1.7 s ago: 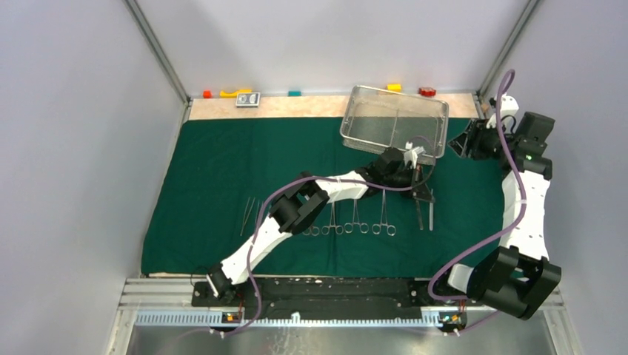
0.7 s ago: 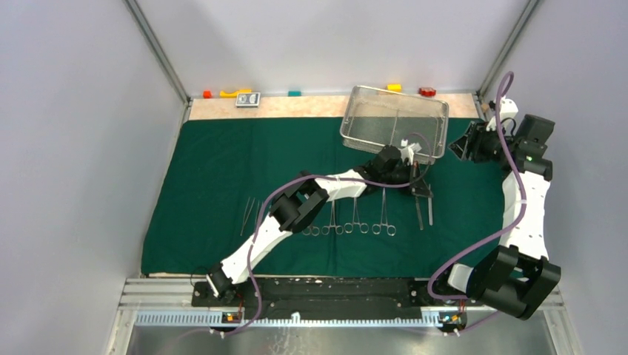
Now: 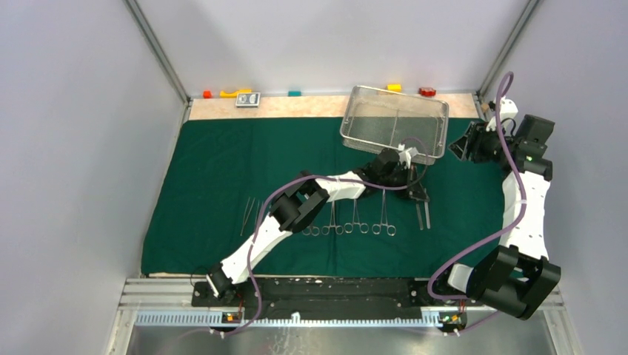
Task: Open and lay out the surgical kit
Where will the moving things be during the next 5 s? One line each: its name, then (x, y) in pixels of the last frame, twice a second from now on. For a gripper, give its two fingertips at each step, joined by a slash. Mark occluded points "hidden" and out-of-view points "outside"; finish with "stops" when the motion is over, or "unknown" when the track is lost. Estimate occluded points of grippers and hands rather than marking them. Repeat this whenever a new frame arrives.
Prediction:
robot's left gripper: (430, 199)/(431, 199) (427, 200)/(430, 200) (426, 200)/(431, 200) (423, 199)/(433, 198) (423, 198)/(434, 198) (422, 191)/(434, 195) (376, 175)/(391, 188) (342, 162)/(357, 179) (336, 157)/(352, 174) stops
robot's right gripper: (451, 145)/(463, 144) (451, 146)/(463, 145) (451, 146)/(463, 145) (451, 146)/(463, 145) (451, 146)/(464, 145) (447, 164)/(459, 163) (440, 196)/(446, 192) (426, 219)/(426, 219) stops

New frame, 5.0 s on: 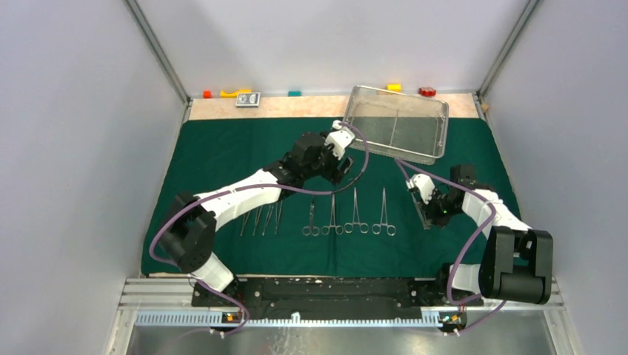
robot's right gripper: (427, 221)/(427, 221) (425, 222)/(425, 222) (424, 223)/(424, 223) (424, 224)/(424, 224) (423, 206)/(423, 206) (422, 195)/(422, 195) stops

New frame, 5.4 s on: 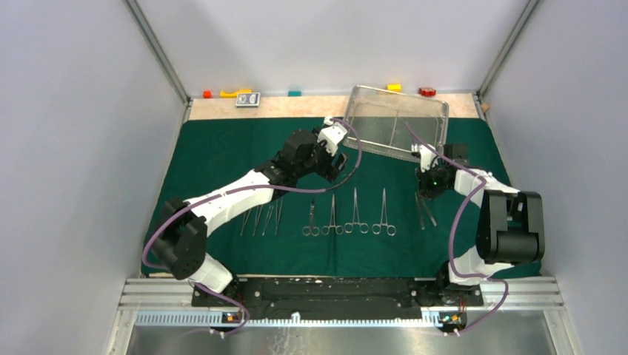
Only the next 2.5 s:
robot's left gripper: (328, 150)/(345, 166) (328, 150)/(345, 166) (328, 150)/(345, 166) (300, 145)/(322, 161) (243, 136)/(271, 145) (231, 139)/(261, 148)
robot's right gripper: (419, 193)/(419, 193) (420, 192)/(420, 192) (422, 190)/(422, 190) (419, 165)/(436, 157) (418, 139)/(441, 131) (415, 139)/(439, 130)

